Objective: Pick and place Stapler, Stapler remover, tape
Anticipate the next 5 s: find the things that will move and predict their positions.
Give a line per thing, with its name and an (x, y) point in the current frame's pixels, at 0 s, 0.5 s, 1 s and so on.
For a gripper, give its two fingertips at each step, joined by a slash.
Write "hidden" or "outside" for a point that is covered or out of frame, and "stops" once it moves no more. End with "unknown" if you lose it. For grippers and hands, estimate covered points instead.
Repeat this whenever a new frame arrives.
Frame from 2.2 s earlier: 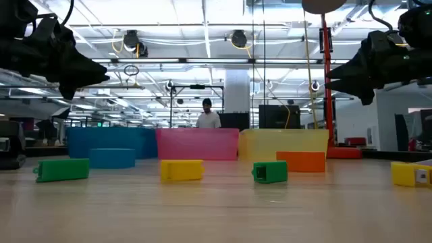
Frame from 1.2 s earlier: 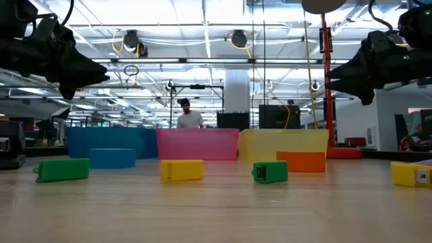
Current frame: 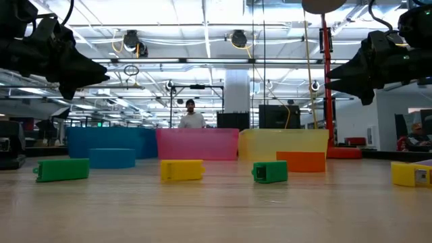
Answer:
robot's left gripper: (110, 79)/(108, 73) (110, 79)/(108, 73) (110, 78)/(110, 71) (113, 54)/(111, 45) (112, 49)/(110, 38) (113, 36)/(111, 25) (82, 73)/(88, 64) (68, 89)/(78, 82) (14, 93)/(31, 92) (2, 94)/(21, 95) outside/(9, 99)

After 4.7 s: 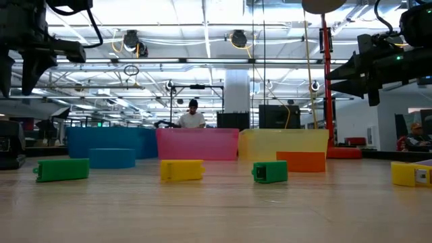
black stapler: (8, 145) (8, 145) (8, 145) (8, 145) (8, 145) (8, 145) (7, 145) (4, 145) (7, 142) (22, 131) (62, 105)
robot's left gripper: outside/(19, 97) outside/(9, 100) outside/(23, 103) outside/(33, 104) outside/(20, 119) outside/(20, 132) outside/(15, 154) outside/(14, 164) outside/(17, 161) (13, 153)/(38, 150) (104, 111)/(116, 99)
robot's right gripper: (324, 79)/(328, 88) (324, 79)/(328, 88) (324, 79)/(328, 88) (324, 79)/(328, 88) (324, 79)/(328, 88) (326, 81)/(331, 90) (326, 81)/(331, 90) (326, 81)/(331, 90) (326, 80)/(331, 89) (324, 73)/(327, 84) (320, 52)/(319, 65)

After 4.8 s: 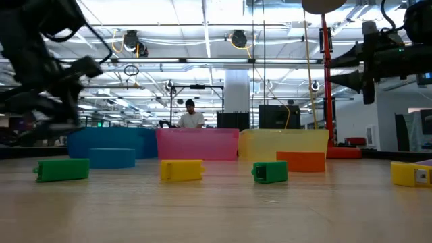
black stapler: (39, 118) (96, 85) (153, 51) (172, 49) (182, 56) (189, 60) (189, 62) (189, 62) (188, 62) (189, 64) (195, 72)
robot's left gripper: (62, 133)/(80, 125) (135, 90)/(144, 77) (179, 56)/(186, 42) (190, 52)/(195, 40) (202, 55)/(207, 44) (208, 59)/(211, 50) (210, 58)/(213, 49) (207, 59)/(210, 50) (208, 58)/(211, 50) (207, 59)/(211, 49) (198, 68)/(203, 54)
robot's right gripper: (323, 66)/(324, 78) (308, 42)/(305, 56) (269, 21)/(266, 34) (237, 25)/(235, 36) (222, 20)/(219, 34) (214, 27)/(210, 41) (212, 29)/(208, 44) (206, 24)/(202, 41) (207, 32)/(205, 42) (207, 33)/(205, 42) (210, 45)/(209, 53)

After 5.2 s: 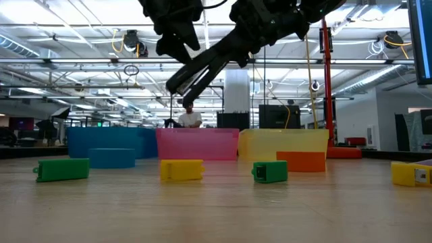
black stapler: (198, 76) (240, 79) (258, 100) (276, 120) (279, 129) (278, 134) (276, 140) hidden hidden hidden hidden
robot's left gripper: (191, 66)/(196, 52) (168, 59)/(175, 49) (143, 82)/(153, 73) (135, 80)/(147, 67) (140, 77)/(151, 63) stops
robot's right gripper: (214, 50)/(213, 57) (246, 59)/(249, 61) (276, 86)/(283, 85) (282, 101)/(290, 100) (285, 109)/(293, 108) (281, 115)/(290, 113) (275, 122)/(285, 121) (277, 128)/(287, 127) (276, 115)/(286, 114) (322, 97)/(331, 104) (423, 85)/outside

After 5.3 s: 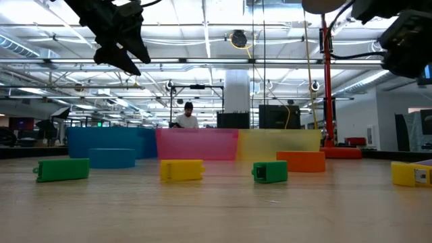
small pale green stapler: hidden hidden hidden hidden hidden hidden hidden (375, 97) (294, 76) (267, 80) (262, 91)
robot's left gripper: (141, 75)/(150, 65) (141, 75)/(150, 65) (141, 75)/(150, 65) (141, 75)/(149, 65) (141, 75)/(149, 65) (141, 75)/(150, 64) (142, 75)/(150, 64) (142, 74)/(150, 63) (148, 68)/(156, 57) (151, 75)/(156, 61) (134, 76)/(138, 62)
robot's right gripper: outside outside outside outside outside outside outside (362, 88)/(374, 94) (281, 77)/(287, 84) (259, 80)/(265, 87) (253, 88)/(259, 92)

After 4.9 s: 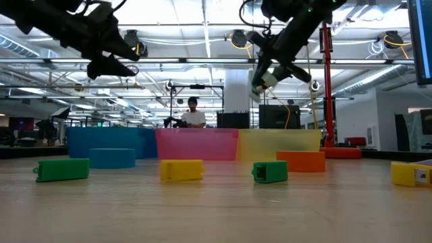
small pale green stapler: (262, 85) (263, 112) (262, 127) (262, 128) (262, 136) (261, 139) hidden hidden hidden hidden hidden
robot's left gripper: (136, 75)/(140, 61) (130, 77)/(133, 62) (130, 77)/(133, 62) (130, 77)/(133, 62) (130, 77)/(133, 62) (130, 77)/(133, 61) (130, 77)/(133, 62) stops
robot's right gripper: (255, 86)/(261, 90) (259, 117)/(266, 119) (258, 136)/(265, 138) (260, 137)/(267, 138) (260, 145)/(267, 145) (254, 144)/(265, 146) (253, 122)/(263, 125) (288, 79)/(294, 82) (322, 40)/(319, 48) (336, 68)/(322, 74) (390, 102)/(361, 103)

